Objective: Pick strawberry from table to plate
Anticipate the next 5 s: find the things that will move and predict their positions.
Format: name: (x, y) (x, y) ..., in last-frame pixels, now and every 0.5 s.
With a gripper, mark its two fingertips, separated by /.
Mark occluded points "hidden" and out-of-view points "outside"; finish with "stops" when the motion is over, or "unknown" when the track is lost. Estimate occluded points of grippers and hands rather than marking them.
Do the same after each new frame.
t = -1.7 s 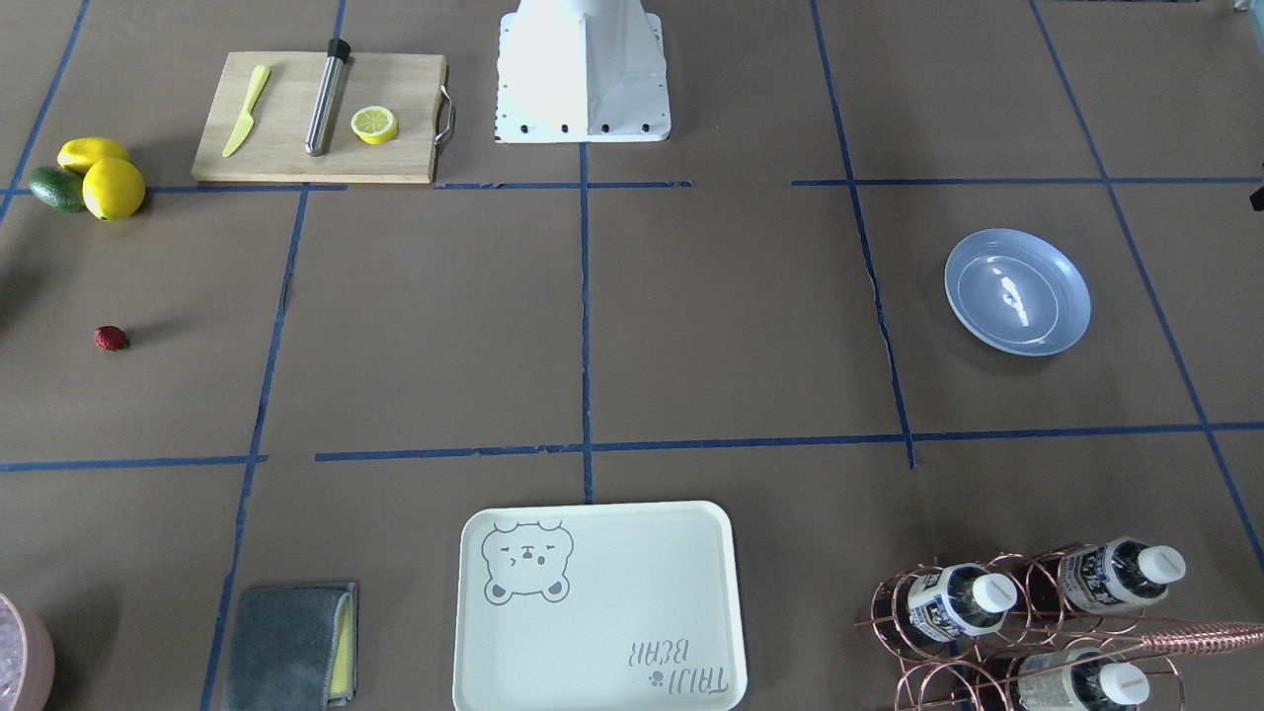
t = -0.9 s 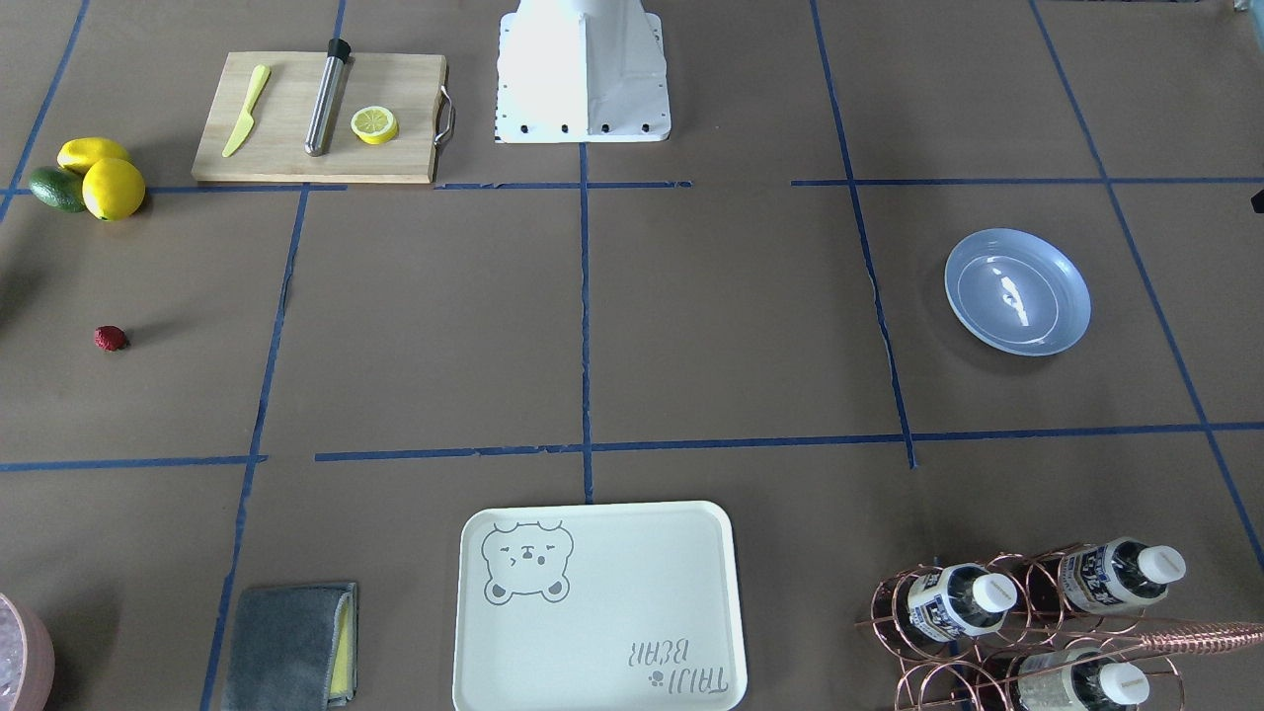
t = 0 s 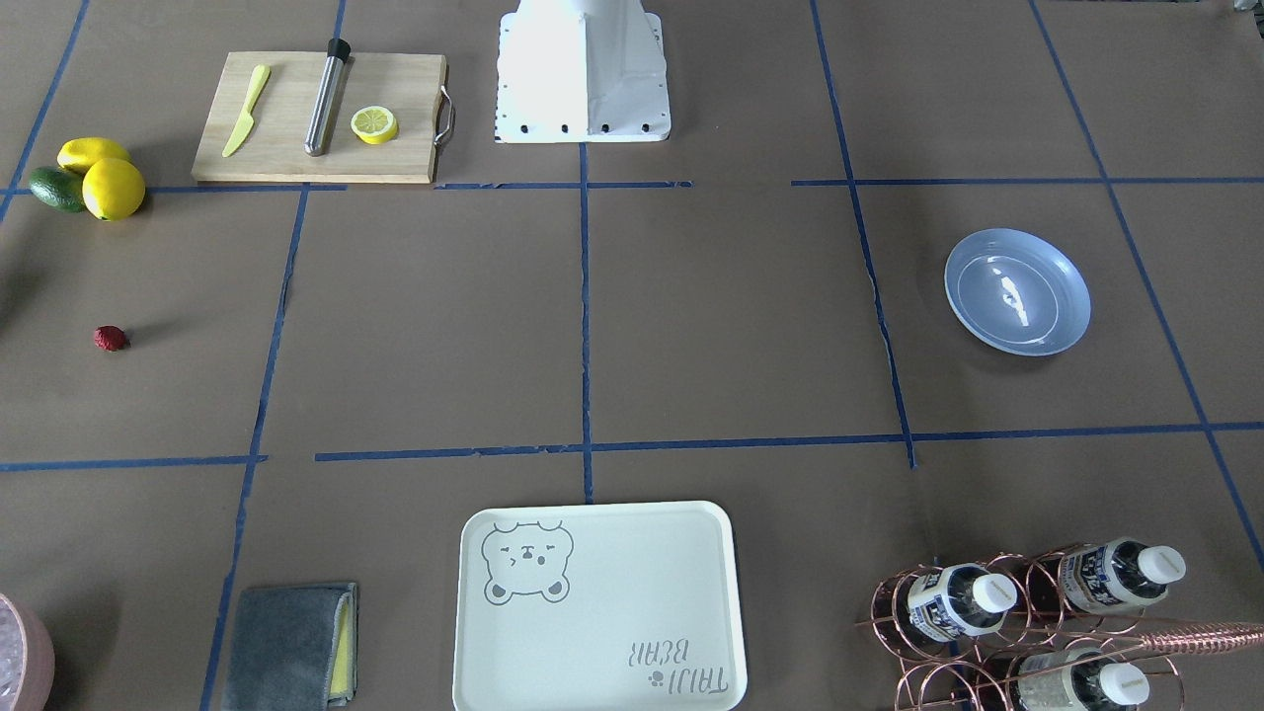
blue plate: (1017, 292) (1017, 292) (1017, 292) (1016, 292) (1002, 289) (955, 278) (809, 284) (646, 293) (575, 296) stops
robot's left gripper: outside outside/(1206, 288) (1152, 323)/(1105, 313) (1105, 317)/(1062, 307) (1077, 312)/(1061, 308) (1020, 296)/(1017, 295) (881, 325)/(877, 324) (673, 323)/(670, 322) (645, 312)/(643, 311) (658, 316)/(638, 308) (812, 333)/(744, 307)

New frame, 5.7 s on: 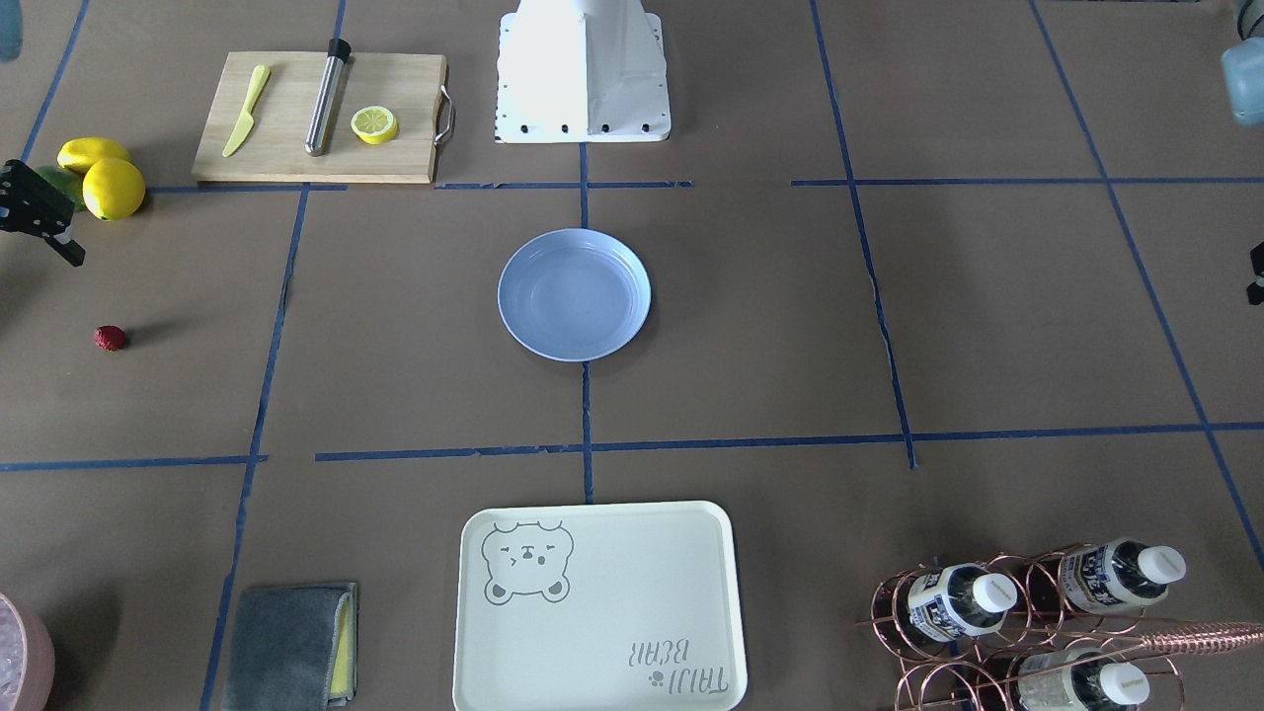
red strawberry: (111, 338) (111, 338) (111, 338) (111, 338) (113, 338) (114, 338) (179, 332) (389, 318) (531, 306) (546, 304) (560, 302)
robot's left gripper: outside/(1239, 300) outside outside outside outside outside outside outside stops
robot's right gripper: (75, 264)/outside (147, 257)/(65, 277) (143, 278)/(69, 297) (141, 313)/(68, 331) (144, 327)/(80, 343) (135, 335)/(101, 343) (187, 333)/(161, 341) (400, 324)/(373, 330) (566, 307)/(542, 310) (584, 301)/(561, 304) (588, 299)/(560, 302)

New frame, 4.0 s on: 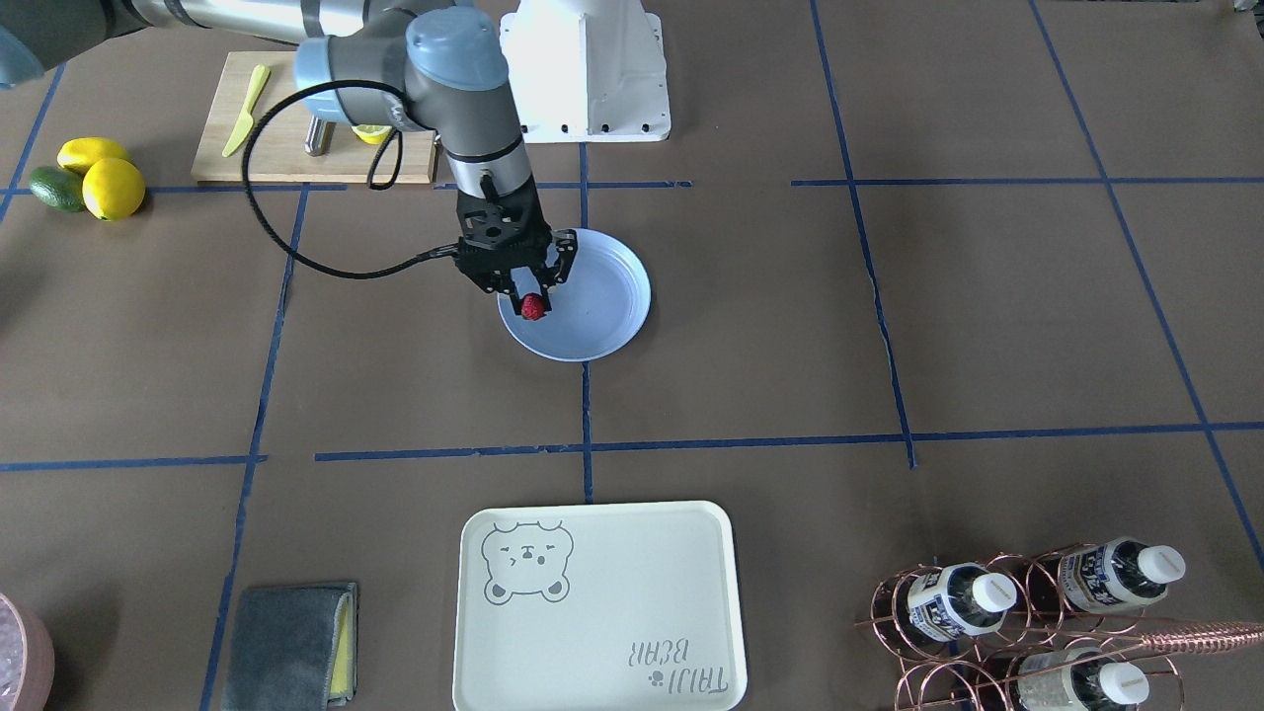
red strawberry: (531, 306) (546, 304) (560, 302) (573, 300) stops
robot's right gripper: (566, 307)/(542, 310) (584, 301)/(561, 304) (588, 299)/(560, 302) (586, 289)/(516, 300) (407, 326)/(327, 348) (66, 329)/outside outside outside stops

